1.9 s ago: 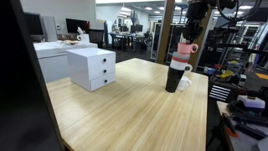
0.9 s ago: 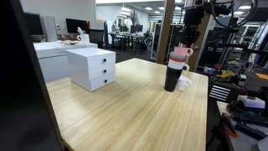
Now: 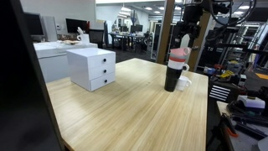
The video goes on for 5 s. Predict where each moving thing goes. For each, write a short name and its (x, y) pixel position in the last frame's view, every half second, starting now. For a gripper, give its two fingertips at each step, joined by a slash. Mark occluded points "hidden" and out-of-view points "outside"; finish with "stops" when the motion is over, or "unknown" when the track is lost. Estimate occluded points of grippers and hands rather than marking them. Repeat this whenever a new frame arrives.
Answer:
gripper: (190, 47)/(178, 48) (190, 42)/(178, 41) (197, 44)/(184, 42) (201, 51)/(188, 50) (207, 62)/(196, 61) (210, 66)/(199, 65) (209, 70)/(197, 69) (204, 74)/(193, 74) (201, 76)/(190, 77) (195, 75)/(185, 75) (193, 77)/(182, 78)

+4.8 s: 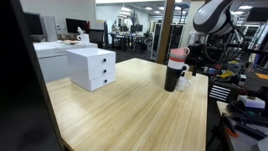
white mug: (182, 83) (182, 83) (182, 83) (183, 82) (185, 77) (186, 62) (185, 52) (183, 41) (179, 35) (176, 34) (173, 40)
gripper: (193, 76)/(183, 76) (193, 80)/(183, 81) (189, 82)/(184, 83) (187, 82)/(186, 82) (189, 79)/(188, 79) (189, 62)/(188, 62) (189, 51)/(189, 51) (186, 41)/(185, 42) (182, 34)/(181, 34) (179, 34)/(178, 34) (175, 41)/(175, 41)

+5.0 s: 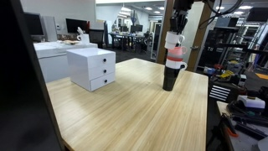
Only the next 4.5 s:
white mug: (173, 40) (174, 41) (175, 42) (176, 41) (178, 42) (181, 43) (179, 47) (178, 47) stops
gripper: (175, 41)/(175, 41) (176, 42)/(175, 42) (178, 42)/(177, 42) (178, 41)/(178, 41) (182, 42)/(181, 42) (185, 43)/(184, 43) (183, 47)/(181, 47) (185, 46)/(177, 48) (186, 40)/(174, 42) (184, 31)/(172, 31)

